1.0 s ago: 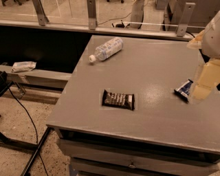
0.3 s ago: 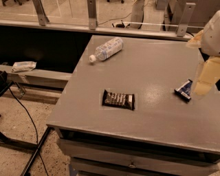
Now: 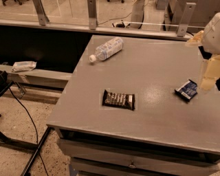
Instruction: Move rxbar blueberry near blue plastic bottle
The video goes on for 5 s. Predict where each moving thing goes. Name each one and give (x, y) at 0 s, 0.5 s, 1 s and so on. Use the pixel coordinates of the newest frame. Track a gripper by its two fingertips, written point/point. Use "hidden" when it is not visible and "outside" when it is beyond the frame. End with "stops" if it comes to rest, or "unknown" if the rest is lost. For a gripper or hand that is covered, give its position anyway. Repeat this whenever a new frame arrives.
blue snack bar: (188, 90) (188, 90) (188, 90) (188, 90) (188, 90) (188, 90) (188, 90) (188, 90) (190, 93) (180, 87) (164, 79)
robot gripper: (186, 44)/(202, 92) (184, 43)/(202, 91) (181, 46)/(204, 92) (178, 51)/(210, 92) (177, 58)/(216, 94) (176, 65)/(219, 98) (174, 75)/(218, 104) (175, 80)/(209, 103) (185, 86)/(201, 98) (175, 80)/(190, 91) (160, 73)/(174, 84)

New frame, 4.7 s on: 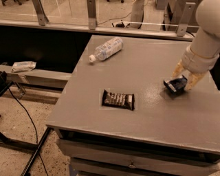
blue snack bar: (177, 85) (158, 77) (139, 69) (125, 60) (122, 52) (120, 43) (120, 43) (120, 47) (120, 50) (120, 54) (121, 57)
robot gripper: (172, 78)/(187, 89) (154, 70)/(167, 81) (135, 62)/(147, 73) (122, 53)/(133, 65) (120, 46)/(130, 57) (118, 38)/(127, 48) (118, 38)/(126, 48) (119, 41)/(127, 52) (118, 41)/(126, 53) (114, 36)/(128, 57) (112, 27)/(135, 61)

